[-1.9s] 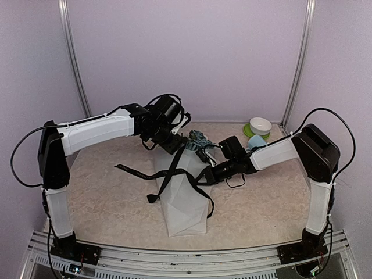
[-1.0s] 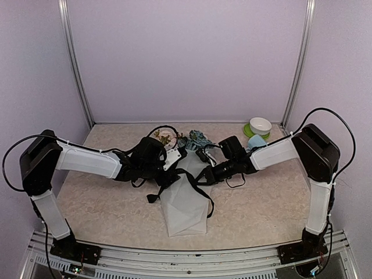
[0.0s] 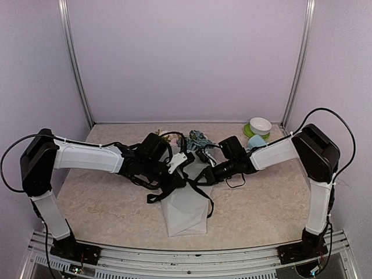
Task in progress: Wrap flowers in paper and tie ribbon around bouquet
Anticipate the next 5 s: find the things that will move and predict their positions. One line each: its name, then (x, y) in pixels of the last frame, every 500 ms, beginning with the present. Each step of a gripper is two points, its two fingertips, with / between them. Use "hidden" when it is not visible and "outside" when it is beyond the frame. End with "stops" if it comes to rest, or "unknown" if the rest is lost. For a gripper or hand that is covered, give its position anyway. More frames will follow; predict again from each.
black ribbon: (177, 185) (175, 183) (173, 181) (173, 182) (173, 183) (173, 184) (174, 183) (175, 182) (176, 180) (177, 177) (178, 180)
robot's left gripper: (185, 185)/(185, 185) (188, 195)/(188, 195) (175, 174)/(175, 174) (185, 175)/(185, 175) (188, 169)/(188, 169) (188, 174)/(188, 174) (191, 168)/(191, 168) (195, 163)/(195, 163) (198, 161)/(198, 161) (201, 159)/(201, 159) (184, 161)/(192, 164)
robot's right gripper: (194, 183)/(194, 183) (190, 184)/(190, 184) (190, 178)/(190, 178) (192, 176)/(193, 176) (195, 170)/(201, 169) (191, 169)/(195, 167) (185, 182)/(189, 180) (182, 177)/(189, 176) (182, 172)/(188, 171) (187, 170)/(187, 170) (197, 180)/(198, 180)

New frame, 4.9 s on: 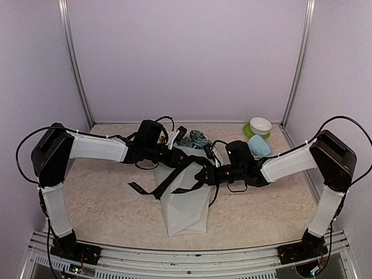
paper-wrapped flower bouquet: (184, 178) (184, 178) (184, 178) (184, 178) (184, 178) (184, 178) (185, 176) (188, 173) (191, 170) stops
black ribbon: (178, 179) (179, 185) (179, 187) (179, 187) (180, 187) (180, 187) (181, 186) (182, 185) (184, 184) (191, 182) (200, 178)
robot's left gripper: (188, 160)/(191, 161) (168, 151)/(184, 158) (138, 194)/(148, 197) (135, 194)/(150, 201) (146, 190)/(156, 202) (146, 192)/(146, 192) (127, 178)/(127, 178) (114, 181)/(114, 181) (97, 180)/(97, 180) (82, 175)/(82, 175) (78, 173)/(78, 173)
robot's right gripper: (196, 178)/(196, 178) (203, 188)/(203, 188) (201, 187)/(201, 187) (201, 187)/(201, 187) (199, 187)/(200, 187) (200, 187)/(200, 187) (205, 192)/(205, 192) (230, 179)/(231, 179) (268, 180)/(268, 180) (285, 180)/(285, 180) (292, 185)/(292, 185)

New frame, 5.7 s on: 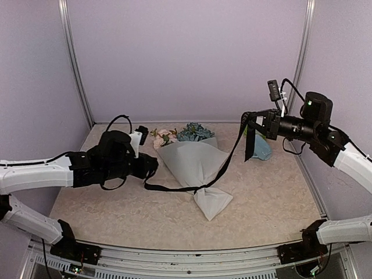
paper-wrapped flower bouquet: (194, 167) (194, 168) (194, 168) (194, 169) (194, 169) (193, 175) (192, 177) stops
black ribbon: (212, 173) (204, 175) (196, 178) (189, 182) (187, 186) (188, 188) (190, 189) (192, 190) (193, 190) (194, 189) (197, 187)
robot's left gripper: (151, 160)/(154, 161) (182, 149)/(198, 173) (209, 144)/(209, 144) (205, 145)/(205, 145) (210, 145)/(210, 145) (213, 146)/(213, 146) (212, 154)/(212, 154) (214, 154)/(214, 154) (195, 159)/(209, 172) (148, 186)/(163, 190) (155, 193)/(163, 195)
robot's right gripper: (245, 117)/(245, 117) (209, 111)/(209, 111) (202, 112)/(203, 110) (224, 173)/(234, 169) (218, 198)/(220, 197) (206, 212)/(210, 210) (218, 190)/(230, 179) (207, 185)/(210, 172) (222, 157)/(222, 157) (220, 154)/(220, 154) (215, 150)/(215, 150)

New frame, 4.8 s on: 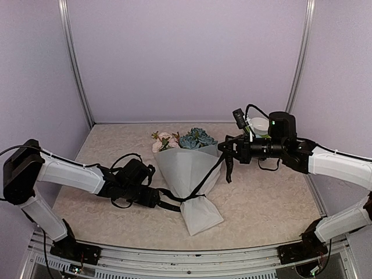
paper-wrapped flower bouquet: (191, 177) (191, 177) (189, 173) (187, 169) stops
black ribbon: (195, 188) (200, 185) (194, 189) (187, 193) (184, 194) (183, 193) (192, 195) (195, 193) (198, 191) (199, 193) (201, 195)
robot's left gripper: (144, 195)/(159, 199) (162, 196)/(162, 196) (140, 209)/(140, 209) (118, 198)/(118, 198) (114, 200)/(114, 200) (116, 192)/(116, 192) (171, 170)/(171, 170) (176, 161)/(176, 161) (166, 158)/(166, 158) (155, 163)/(161, 168) (151, 178)/(168, 193)
robot's right gripper: (218, 147)/(218, 147) (220, 141)/(220, 140) (246, 143)/(246, 143) (260, 173)/(260, 173) (264, 173)/(264, 174) (254, 178)/(254, 178) (227, 210)/(237, 207) (211, 180)/(218, 170) (171, 172)/(173, 162) (170, 170)/(170, 170) (174, 173)/(174, 173)

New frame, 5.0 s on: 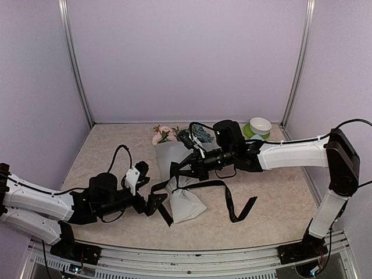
black ribbon: (201, 195) (200, 196) (200, 196) (200, 197) (199, 197) (195, 195) (182, 177) (164, 178) (157, 187) (158, 193) (158, 193)
robot's left gripper: (150, 179)/(166, 195) (175, 167)/(185, 183) (181, 177)/(181, 177) (185, 185)/(185, 185) (186, 185)/(186, 185) (187, 186)/(187, 186) (189, 194)/(189, 194) (189, 198)/(189, 199) (189, 200)/(189, 200) (188, 198)/(188, 198) (188, 197)/(188, 197)
robot's right gripper: (174, 173)/(174, 173) (173, 172)/(173, 172) (174, 172)/(174, 171) (234, 170)/(245, 168) (227, 216)/(240, 209) (235, 211)/(235, 211) (164, 126)/(165, 126) (120, 141)/(123, 140) (121, 149)/(134, 139) (161, 147)/(169, 130) (187, 193)/(189, 181)

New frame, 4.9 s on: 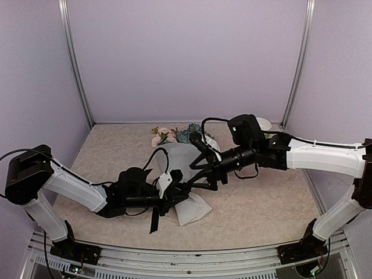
black ribbon: (158, 193) (158, 193) (158, 193) (158, 193) (158, 193) (162, 193) (172, 196) (184, 201) (188, 206) stops
robot's left gripper: (188, 196)/(188, 196) (188, 197)/(188, 198) (166, 168)/(184, 186) (124, 159)/(139, 156) (120, 187)/(130, 183) (143, 178)/(143, 178) (183, 184)/(183, 184) (218, 192)/(225, 207) (190, 168)/(200, 181) (162, 175)/(174, 187) (172, 173)/(183, 184)
robot's right gripper: (188, 184)/(191, 168) (184, 190)/(184, 189) (186, 184)/(186, 184) (185, 183)/(185, 182) (184, 182)/(184, 182) (183, 174)/(183, 174) (183, 168)/(184, 168) (184, 167)/(184, 167) (184, 167)/(185, 167) (178, 171)/(178, 171) (172, 177)/(172, 177)

